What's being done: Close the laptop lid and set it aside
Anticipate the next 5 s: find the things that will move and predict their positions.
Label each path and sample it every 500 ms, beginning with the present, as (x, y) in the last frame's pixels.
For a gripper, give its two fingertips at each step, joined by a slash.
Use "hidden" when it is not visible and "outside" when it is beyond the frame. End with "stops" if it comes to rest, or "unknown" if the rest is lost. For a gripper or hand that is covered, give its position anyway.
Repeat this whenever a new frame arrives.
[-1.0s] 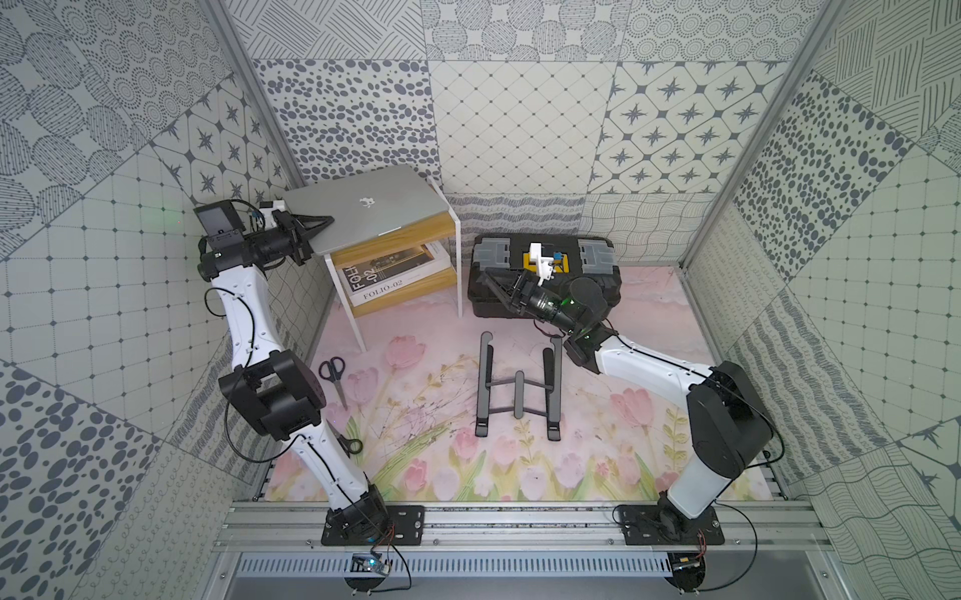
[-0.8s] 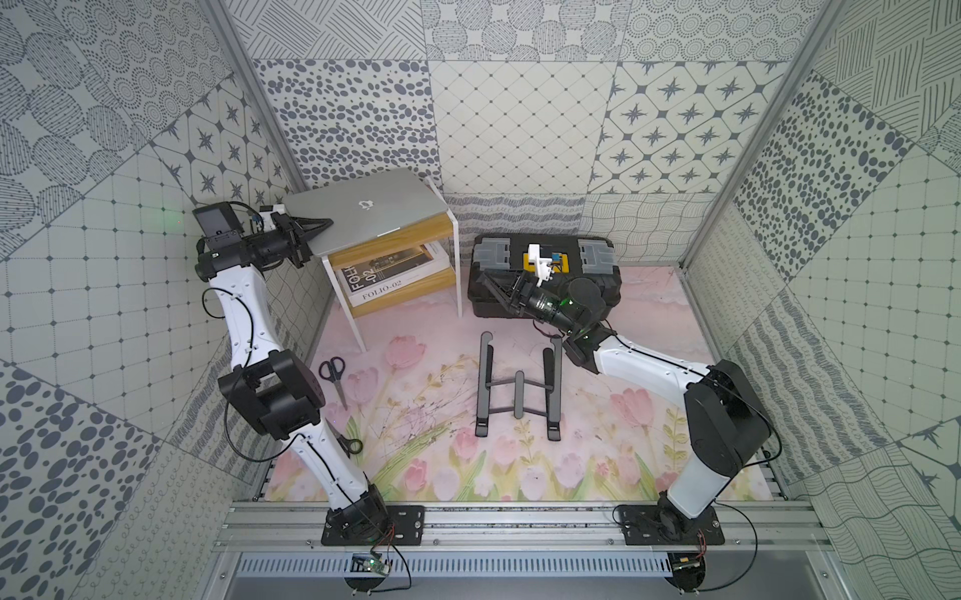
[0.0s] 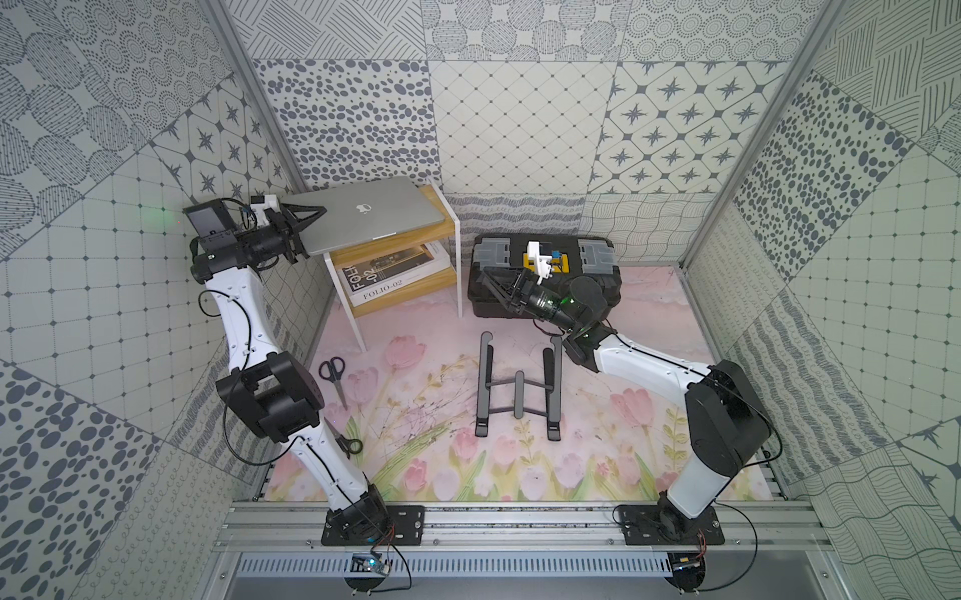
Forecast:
robot's left gripper: (331, 231)/(328, 211) (325, 233)/(325, 215) (325, 235)/(332, 218) (314, 241)/(325, 224) (309, 251)/(325, 232) (295, 253)/(324, 226) (284, 259)/(320, 232) (339, 341)/(374, 326) (340, 367)/(371, 344) (366, 371)/(397, 355) (394, 372)/(426, 369)
robot's right gripper: (484, 269)/(484, 279) (483, 271)/(483, 280) (481, 271)/(481, 281) (480, 269)/(480, 278) (481, 271)/(484, 279) (486, 270)/(493, 278) (508, 273)/(530, 277) (592, 299)/(634, 293) (612, 349)/(654, 351) (625, 340)/(664, 347) (633, 355)/(671, 361)

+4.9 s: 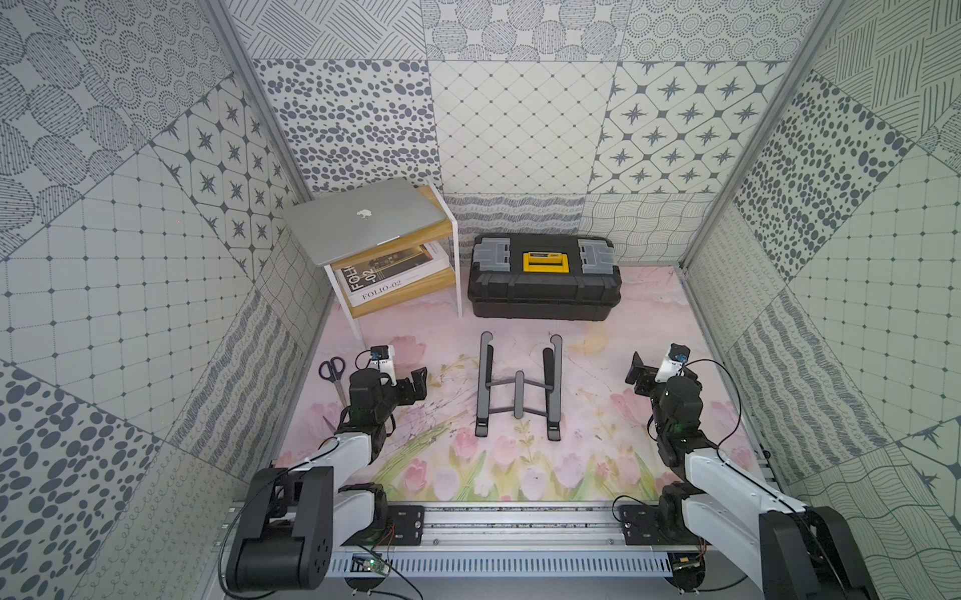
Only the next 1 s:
robot's left gripper: (392, 372)/(425, 369) (396, 363)/(428, 362) (399, 346)/(432, 346)
robot's right gripper: (635, 354)/(673, 361) (613, 353)/(648, 354) (620, 335)/(655, 339)

